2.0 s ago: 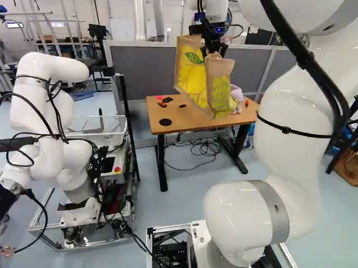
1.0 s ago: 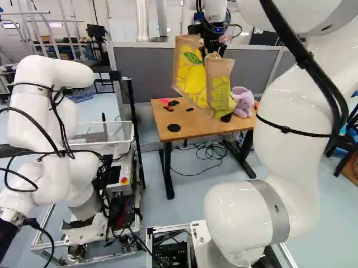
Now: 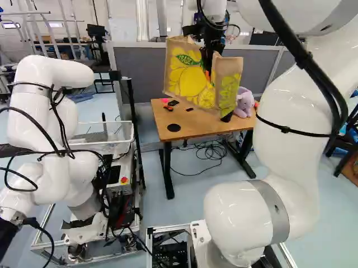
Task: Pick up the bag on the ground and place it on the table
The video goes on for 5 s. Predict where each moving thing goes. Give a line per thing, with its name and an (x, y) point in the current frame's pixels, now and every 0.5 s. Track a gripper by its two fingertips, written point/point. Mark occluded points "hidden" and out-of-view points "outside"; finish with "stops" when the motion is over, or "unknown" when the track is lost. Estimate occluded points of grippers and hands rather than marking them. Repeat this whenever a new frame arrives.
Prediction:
yellow lemon-print tote bag: (204, 76) (203, 76) (202, 77) (201, 78) (198, 81) (196, 83) (195, 83) (195, 84) (195, 87) (195, 92) (195, 97)
robot's right gripper: (210, 80)/(210, 80) (209, 80)/(210, 80) (209, 80)/(210, 80) (209, 80)/(209, 80) (209, 80)/(209, 80) (209, 80)/(208, 80) (209, 80)/(208, 80) (208, 79)/(208, 79) (208, 83)/(207, 82) (207, 88)/(207, 88) (207, 93)/(206, 93)

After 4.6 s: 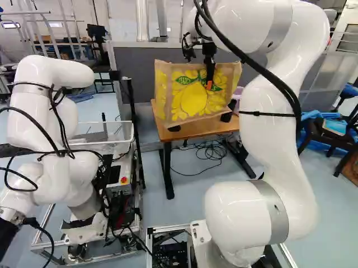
yellow lemon-print tote bag: (195, 93) (195, 98) (194, 103) (194, 104) stops
robot's right gripper: (207, 89)/(207, 89) (206, 94)/(206, 94) (205, 99)/(204, 99) (203, 104)/(203, 104) (203, 104)/(203, 104) (205, 105)/(201, 101) (206, 101)/(200, 94) (207, 95)/(201, 88) (208, 90)/(202, 82) (209, 85)/(203, 77) (209, 85)/(203, 77)

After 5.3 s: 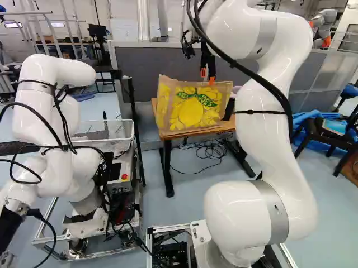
yellow lemon-print tote bag: (192, 106) (192, 104) (191, 103) (188, 101) (185, 99) (180, 97) (178, 95) stops
robot's right gripper: (209, 85)/(203, 77) (209, 85)/(203, 77) (209, 85)/(203, 77) (209, 85)/(203, 77) (209, 85)/(203, 77) (209, 85)/(203, 77) (209, 85)/(203, 77) (209, 86)/(203, 78) (206, 88)/(202, 78) (203, 91)/(201, 80) (198, 96)/(200, 82)

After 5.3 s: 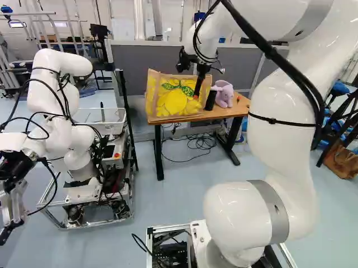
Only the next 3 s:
robot's right gripper: (194, 99)/(200, 85) (189, 104)/(200, 90) (185, 109)/(202, 97) (184, 113)/(204, 104) (184, 116)/(206, 111) (184, 118)/(208, 116) (185, 120)/(209, 119)

